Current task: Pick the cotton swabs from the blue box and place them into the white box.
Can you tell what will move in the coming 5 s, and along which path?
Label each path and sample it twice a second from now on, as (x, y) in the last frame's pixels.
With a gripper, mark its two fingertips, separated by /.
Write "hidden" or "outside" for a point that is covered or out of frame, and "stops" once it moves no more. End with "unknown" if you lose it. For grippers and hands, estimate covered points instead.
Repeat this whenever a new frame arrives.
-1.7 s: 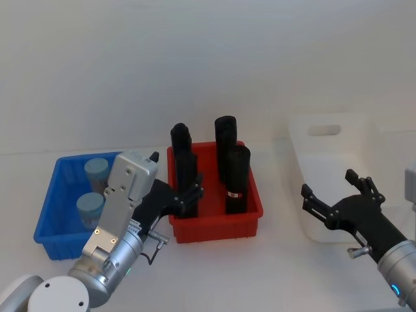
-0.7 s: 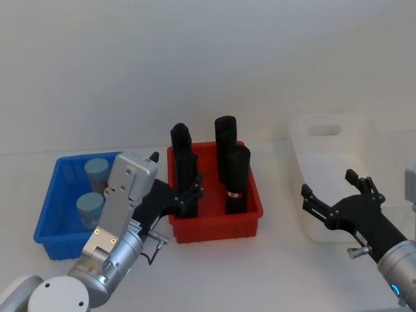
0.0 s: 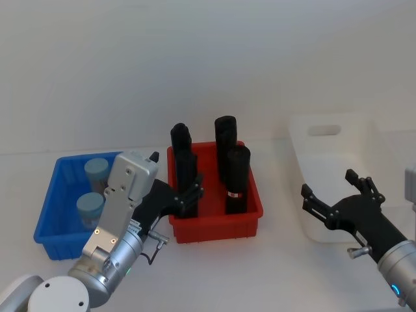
cotton swab jar with blue lid: (92, 211) hidden hidden (92, 211) (92, 211) (92, 211) (92, 211) (91, 211) (89, 209) (95, 196) (115, 173)
robot's left gripper: (155, 158)/(198, 178) (145, 152)/(187, 170) (117, 155)/(159, 168) (96, 164)/(136, 172) (87, 174)/(125, 179) (75, 185)/(113, 188) (67, 193)/(104, 196) (67, 199)/(104, 201) (72, 201)/(98, 202) (78, 185)/(102, 187) (99, 153)/(124, 160)

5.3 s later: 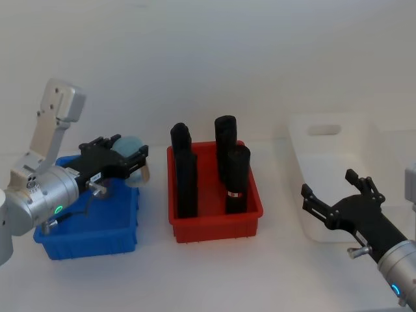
cotton swab jar with blue lid: (132, 162) (168, 156) (200, 158) (213, 160) (217, 161) stops
robot's left gripper: (118, 142)/(142, 152) (160, 133)/(181, 148) (197, 133)/(216, 152) (210, 134)/(228, 154) (213, 134)/(231, 155) (215, 135)/(232, 155) (215, 135)/(232, 155) (215, 135)/(232, 155) (215, 135)/(232, 155) (215, 135)/(232, 155) (212, 131)/(235, 159)
robot's right gripper: (304, 189)/(347, 173) (304, 188)/(347, 173) (304, 188)/(347, 173) (303, 189)/(345, 173) (282, 195)/(321, 175) (249, 202)/(285, 179) (226, 203)/(261, 177) (215, 195)/(251, 168) (207, 189)/(243, 162) (208, 181)/(233, 162) (207, 178)/(229, 161)

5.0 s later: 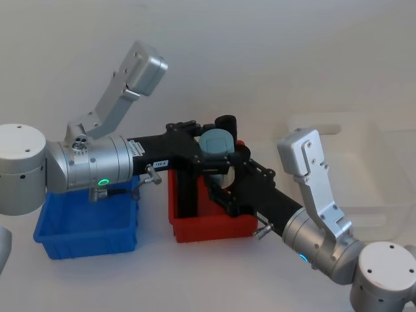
cotton swab jar with blue lid: (218, 159) (237, 157) (270, 155) (306, 154) (344, 155) (363, 168) (352, 196) (348, 208) stops
robot's left gripper: (212, 131)/(235, 159) (210, 130)/(236, 161) (210, 130)/(236, 161) (210, 130)/(236, 161) (210, 130)/(236, 161) (210, 130)/(236, 161) (210, 130)/(236, 161) (210, 130)/(236, 161) (210, 130)/(236, 161) (202, 135)/(232, 165) (192, 140)/(225, 168)
robot's right gripper: (207, 178)/(229, 161) (211, 177)/(234, 161) (247, 173)/(271, 160) (306, 165)/(332, 157) (348, 165)/(374, 161) (349, 168)/(373, 165) (340, 169)/(378, 164) (341, 163)/(381, 158) (345, 155)/(386, 150) (329, 167)/(371, 159) (309, 184)/(351, 171)

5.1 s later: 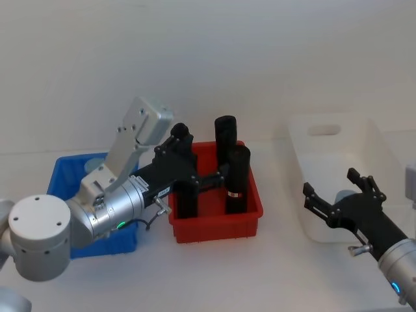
robot's left gripper: (190, 141)/(223, 169) (176, 147)/(214, 172) (161, 155)/(202, 176) (156, 158)/(198, 178) stops
robot's right gripper: (306, 187)/(348, 172) (304, 188)/(347, 173) (304, 188)/(347, 173) (304, 188)/(347, 173) (303, 188)/(345, 173) (288, 186)/(327, 169) (266, 184)/(302, 166) (245, 177)/(278, 158) (231, 174)/(262, 155) (218, 174)/(247, 154) (216, 166)/(232, 154)

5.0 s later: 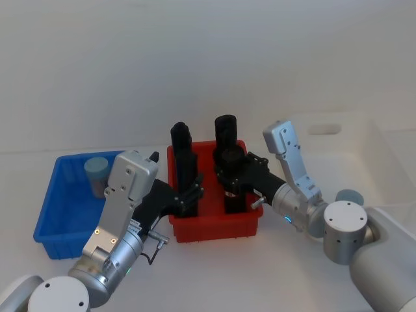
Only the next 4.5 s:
cotton swab jar with blue lid: (348, 208) (348, 208) hidden (348, 208) (348, 208) (351, 208) (359, 208) (365, 208) stops
black roll with red label: (234, 179) (236, 167) (257, 145) (303, 127) (343, 122) (346, 149) (335, 190) (330, 199) stops
robot's right gripper: (216, 166)/(232, 154) (219, 150)/(234, 140) (243, 126)/(261, 117) (297, 105)/(317, 98) (334, 101)/(356, 95) (336, 108)/(369, 100) (334, 110)/(377, 100) stops

